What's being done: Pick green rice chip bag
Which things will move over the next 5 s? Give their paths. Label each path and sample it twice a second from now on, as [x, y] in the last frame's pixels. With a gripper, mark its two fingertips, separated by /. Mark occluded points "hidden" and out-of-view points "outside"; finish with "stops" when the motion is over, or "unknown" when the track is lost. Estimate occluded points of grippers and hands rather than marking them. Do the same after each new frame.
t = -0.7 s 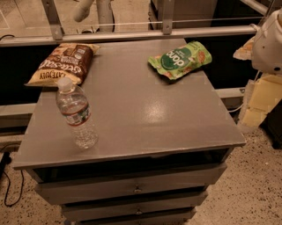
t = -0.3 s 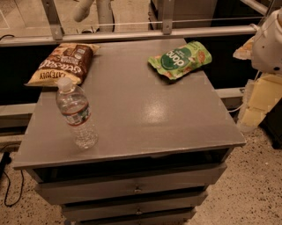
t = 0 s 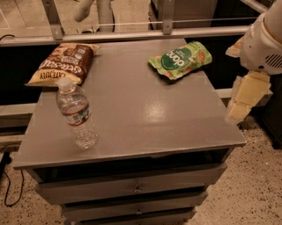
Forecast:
green rice chip bag: [180, 60] [180, 60] [180, 60] [180, 60] [180, 60] [180, 60] [180, 60] [179, 60] [177, 61] [170, 60] [166, 60]
robot gripper: [231, 121]/[227, 52] [210, 101]/[217, 42] [197, 85]/[211, 35] [189, 73]/[210, 30] [187, 69]/[210, 30] [182, 67]/[204, 33] [181, 67]/[204, 37] [181, 68]/[204, 42] [180, 68]/[200, 46] [181, 63]/[187, 52] [181, 61]/[184, 54]

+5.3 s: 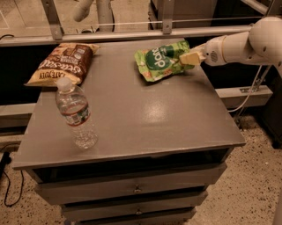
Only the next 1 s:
green rice chip bag: [163, 61] [157, 52] [151, 44]
robot gripper: [181, 59]/[183, 54] [177, 48]/[180, 42] [174, 36]/[176, 31]

